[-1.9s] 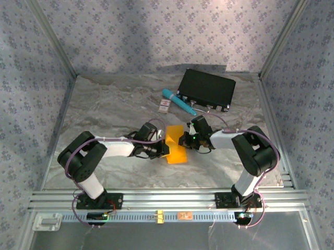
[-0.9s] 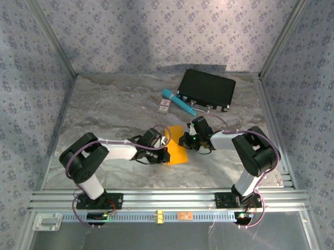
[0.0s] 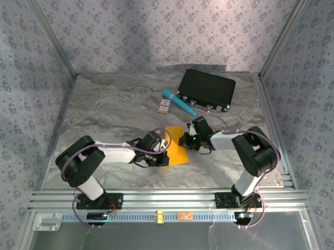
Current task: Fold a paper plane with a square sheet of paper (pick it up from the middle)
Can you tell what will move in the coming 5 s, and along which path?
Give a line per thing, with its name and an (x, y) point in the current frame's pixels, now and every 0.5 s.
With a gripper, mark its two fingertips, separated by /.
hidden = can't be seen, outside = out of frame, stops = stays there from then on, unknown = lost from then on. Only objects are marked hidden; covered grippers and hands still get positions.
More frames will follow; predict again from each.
robot's left gripper: (168, 164)/(169, 164) (165, 167)/(165, 167) (165, 140)/(165, 140) (167, 142)/(167, 142) (166, 143)/(166, 142) (167, 138)/(167, 138) (167, 135)/(167, 135) (167, 134)/(167, 134) (165, 131)/(165, 131) (162, 127)/(162, 127) (163, 125)/(163, 125)

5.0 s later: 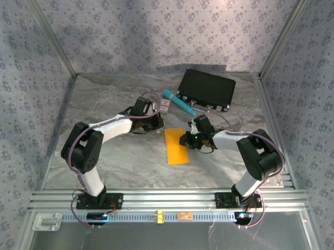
robot's left gripper: (163, 125)/(163, 125) (168, 130)/(168, 130) (169, 132)/(170, 132) (169, 133)/(169, 133) (169, 133)/(169, 133) (169, 133)/(169, 133) (169, 133)/(169, 133) (169, 133)/(169, 133) (169, 133)/(172, 132) (165, 125)/(174, 124) (167, 143)/(174, 146)
robot's right gripper: (179, 143)/(181, 143) (187, 142)/(188, 143) (185, 148)/(188, 150) (185, 155)/(190, 158) (185, 157)/(189, 160) (183, 157)/(187, 160) (182, 154)/(186, 157) (180, 147)/(184, 150) (182, 148)/(182, 148) (183, 145)/(184, 146) (182, 141)/(183, 143)

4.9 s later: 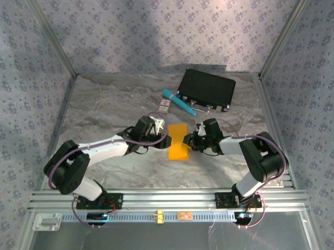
robot's left gripper: (164, 140)/(171, 141) (175, 152)/(184, 160) (178, 152)/(186, 162) (179, 151)/(185, 159) (181, 153)/(184, 156) (180, 150)/(181, 151) (176, 148)/(177, 149) (177, 147)/(178, 147) (178, 149)/(178, 149) stops
robot's right gripper: (182, 142)/(183, 143) (182, 142)/(183, 143) (182, 142)/(184, 143) (182, 142)/(184, 143) (183, 142)/(184, 143) (188, 140)/(190, 142) (191, 146)/(192, 147) (184, 150)/(184, 151) (185, 153)/(185, 154) (187, 153)/(188, 153) (185, 150)/(186, 151)

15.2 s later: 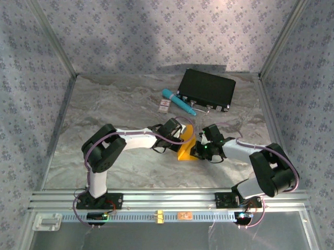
robot's right gripper: (191, 154)/(191, 155) (190, 144)/(190, 144) (184, 144)/(184, 144) (185, 145)/(185, 145) (188, 146)/(188, 146) (191, 143)/(191, 143) (192, 141)/(192, 141) (188, 145)/(188, 145) (191, 141)/(191, 141) (193, 140)/(193, 140) (195, 139)/(195, 139)

